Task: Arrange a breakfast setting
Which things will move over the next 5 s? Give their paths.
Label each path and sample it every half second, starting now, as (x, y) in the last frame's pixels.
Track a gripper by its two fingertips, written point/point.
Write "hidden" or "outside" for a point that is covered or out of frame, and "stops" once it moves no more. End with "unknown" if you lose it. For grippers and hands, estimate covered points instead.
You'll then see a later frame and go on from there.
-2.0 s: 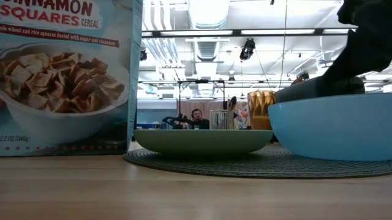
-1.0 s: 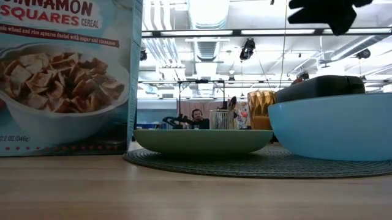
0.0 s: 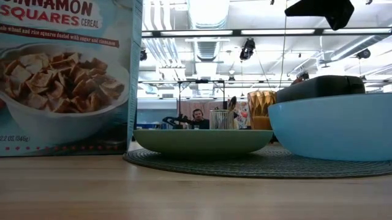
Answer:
cinnamon squares cereal bag: (64, 73) (63, 73) (62, 73) (61, 73) (61, 73) (61, 73) (61, 73) (61, 73) (63, 73) (68, 73) (73, 73)
green plate: (203, 142) (203, 142) (203, 142) (203, 142) (203, 142) (203, 142) (203, 142) (203, 142) (203, 142) (208, 142) (216, 142)
round dark woven placemat: (268, 160) (268, 160) (268, 160) (268, 160) (268, 160) (268, 160) (268, 160) (268, 160) (269, 160) (273, 160) (279, 160)
robot's left gripper: outside (62, 4)/outside (46, 63)/(42, 22) outside outside outside outside outside outside outside outside

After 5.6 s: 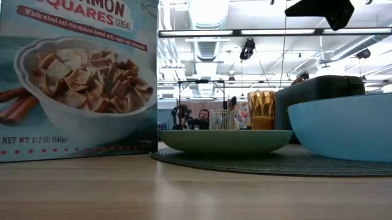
robot's left gripper: outside outside outside outside outside outside/(1, 75) (18, 94)/(21, 86) (23, 100)/(27, 95) (22, 104)/(29, 97) (24, 103)/(31, 95) (32, 105)/(40, 100)

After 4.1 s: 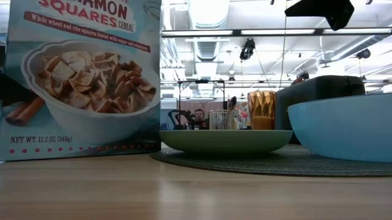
cinnamon squares cereal bag: (83, 73) (83, 73) (83, 73) (80, 73) (79, 73) (77, 54) (78, 40) (79, 34) (77, 36) stops
robot's left gripper: (24, 104)/(31, 97) (25, 102)/(32, 94) (33, 108)/(41, 105) (32, 109)/(36, 109) (31, 109)/(35, 108) (22, 78)/(26, 76) outside outside outside outside outside
robot's right gripper: outside/(285, 12) outside/(285, 12) outside/(285, 12) outside/(285, 12) outside/(285, 12) outside/(285, 12) outside/(285, 12) outside/(292, 12) outside/(286, 3) outside outside

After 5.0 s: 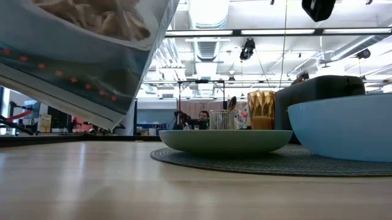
cinnamon squares cereal bag: (77, 38) (77, 39) (77, 40) (76, 40) (77, 35) (81, 27) (84, 19) (86, 17) (77, 17) (77, 1) hidden
green plate: (225, 142) (225, 142) (225, 142) (225, 142) (221, 142) (213, 142) (205, 142) (202, 142) (202, 142) (202, 142) (185, 140)
light blue bowl: (356, 128) (356, 128) (356, 128) (356, 128) (351, 128) (342, 127) (333, 127) (328, 127) (328, 127) (328, 127) (301, 128)
round dark woven placemat: (287, 159) (287, 159) (287, 159) (287, 159) (280, 159) (269, 159) (258, 159) (253, 159) (253, 159) (253, 159) (231, 155)
robot's right gripper: outside outside/(269, 17) (307, 72)/(311, 75) (285, 101)/(285, 101) (277, 133)/(277, 133) (268, 146)/(268, 146) (242, 147)/(242, 147) (215, 141)/(215, 141) (230, 96)/(230, 96) (220, 139)/(220, 139) (206, 164)/(206, 164)

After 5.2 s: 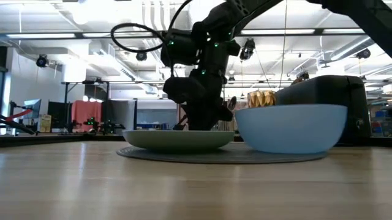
cinnamon squares cereal bag: hidden (18, 9) (52, 43) (116, 37) (153, 19) (165, 22) (163, 25) (173, 20) (198, 15) (224, 15) (236, 16)
robot's right gripper: (200, 158)/(200, 158) (201, 97)/(201, 97) (214, 13)/(217, 18) outside outside outside outside outside outside outside outside

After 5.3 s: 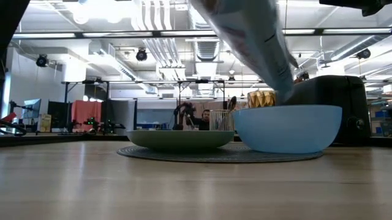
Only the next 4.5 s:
cinnamon squares cereal bag: (240, 18) (248, 21) (235, 21) (222, 21) (220, 21) (218, 21) (220, 21) (224, 21) (237, 21) (248, 21)

